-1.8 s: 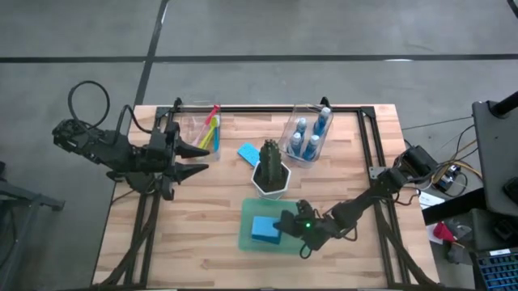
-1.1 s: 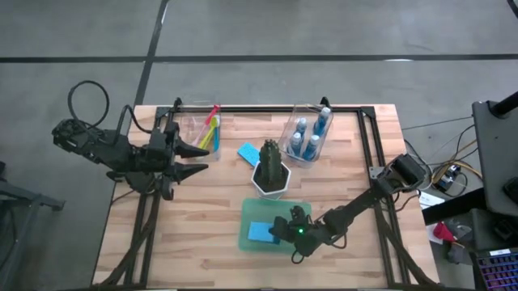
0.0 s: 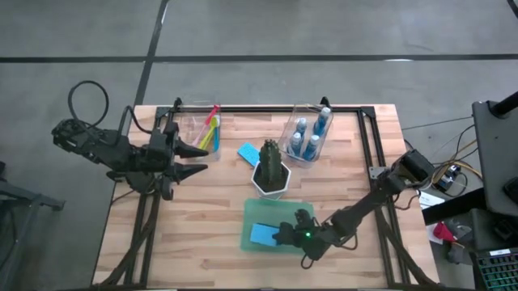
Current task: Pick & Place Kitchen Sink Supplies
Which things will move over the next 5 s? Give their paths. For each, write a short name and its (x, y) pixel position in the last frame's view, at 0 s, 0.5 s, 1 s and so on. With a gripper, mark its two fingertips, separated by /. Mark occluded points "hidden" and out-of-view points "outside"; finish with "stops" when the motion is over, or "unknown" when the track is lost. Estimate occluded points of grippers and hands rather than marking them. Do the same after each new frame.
blue sponge: (251, 154) (251, 154) (251, 154) (251, 154) (251, 154) (251, 154) (251, 154) (251, 154) (250, 154) (249, 152) (250, 140)
robot's left gripper: (208, 154)/(208, 166) (207, 151)/(207, 163) (202, 127)/(204, 136) (221, 111)/(225, 115) (228, 117)/(234, 119) (240, 124)/(247, 131) (242, 128)/(248, 136) (241, 136)/(245, 144) (243, 140)/(246, 148) (244, 144)/(244, 146) (247, 133)/(247, 133)
robot's right gripper: (272, 237)/(277, 238) (277, 231)/(281, 232) (274, 207)/(276, 204) (284, 194)/(285, 188) (309, 182)/(309, 174) (314, 164)/(315, 157) (318, 155)/(319, 149) (318, 153)/(319, 147) (317, 151)/(319, 145) stops

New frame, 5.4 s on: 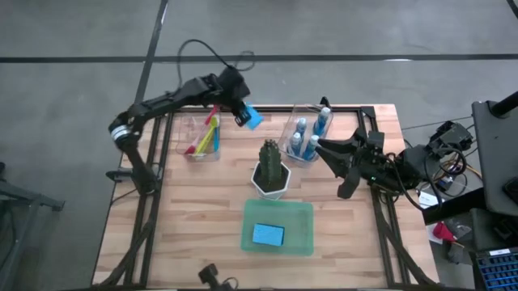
blue sponge: (250, 116) (238, 86) (240, 80) (247, 84) (250, 84) (254, 85) (258, 87) (269, 93) (282, 114) (291, 192) (298, 233)
robot's left gripper: (244, 109)/(244, 109) (228, 73)/(228, 73) (229, 66)/(229, 66) (242, 74)/(242, 74) (244, 73)/(244, 73) (242, 72)/(242, 72) (243, 72)/(243, 72) (238, 71)/(240, 74) (215, 59)/(222, 69) stops
robot's right gripper: (315, 148)/(317, 142) (315, 135)/(319, 130) (302, 121)/(311, 114) (284, 116)/(297, 105) (265, 105)/(280, 95) (262, 93)/(275, 85) (259, 93)/(265, 88) (274, 86)/(274, 86) (290, 112)/(290, 111) (298, 191)/(298, 191) (303, 230)/(303, 229)

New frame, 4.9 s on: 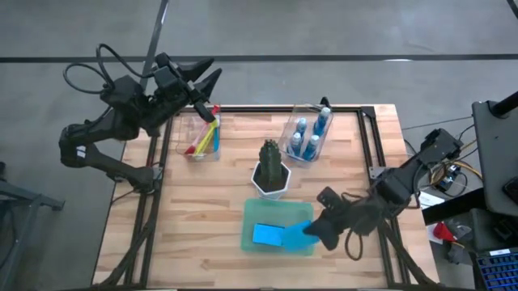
blue sponge: (300, 235) (290, 222) (281, 218) (273, 230) (272, 231) (270, 232) (271, 234) (273, 236) stops
robot's left gripper: (213, 60)/(221, 69) (215, 61)/(222, 69) (213, 61)/(221, 69) (213, 61)/(220, 70) (213, 61)/(220, 70) (213, 61)/(220, 70) (213, 61)/(220, 70) (212, 61)/(220, 70) (212, 61)/(220, 70) (225, 87)/(229, 93) (221, 107)/(221, 107)
robot's right gripper: (304, 233)/(305, 233) (293, 222)/(293, 222) (289, 212)/(289, 212) (273, 234)/(274, 234) (273, 235)/(273, 235) (274, 231)/(275, 232) (274, 232)/(277, 233) (278, 237)/(282, 238) (292, 226)/(297, 226) (299, 203)/(303, 200) (317, 178)/(317, 178)

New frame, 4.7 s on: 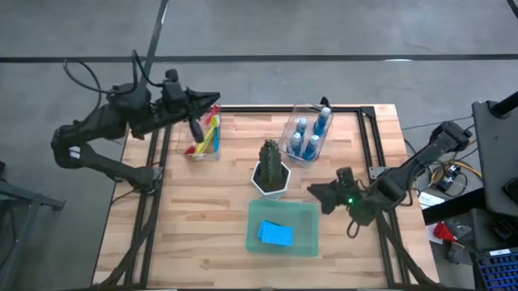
robot's left gripper: (221, 94)/(222, 94) (214, 113)/(214, 113) (191, 122)/(191, 122) (204, 140)/(204, 140) (198, 149)/(198, 149) (202, 158)/(202, 158) (204, 168)/(204, 168) stops
robot's right gripper: (306, 190)/(310, 187) (323, 171)/(323, 171) (336, 158)/(336, 158) (344, 157)/(344, 157) (347, 163)/(347, 163) (339, 175)/(339, 175) (333, 180)/(333, 180) stops

